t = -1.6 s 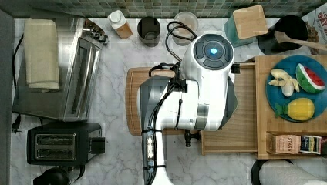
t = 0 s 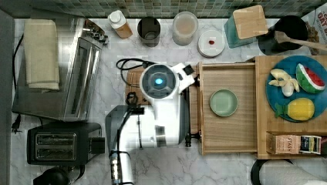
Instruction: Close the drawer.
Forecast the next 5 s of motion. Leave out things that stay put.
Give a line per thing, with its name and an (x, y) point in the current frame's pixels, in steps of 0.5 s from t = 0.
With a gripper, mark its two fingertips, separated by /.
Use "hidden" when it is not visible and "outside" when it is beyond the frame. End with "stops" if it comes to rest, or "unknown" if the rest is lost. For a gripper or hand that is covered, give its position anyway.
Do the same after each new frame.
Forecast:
wooden drawer with black handle: (227, 108) (227, 108) (227, 108) (227, 108) (228, 108) (241, 108) (260, 108) (277, 108) (281, 108) stops
small green bowl: (224, 103) (224, 103) (224, 103) (224, 103) (224, 103) (235, 102) hidden hidden hidden hidden hidden
gripper: (165, 95)/(160, 94) (158, 91)/(154, 91) (154, 95)/(150, 95) (158, 104)/(154, 104) (175, 99)/(171, 99) (197, 97)/(193, 97) (217, 96)/(213, 97) (236, 95)/(232, 96) stops

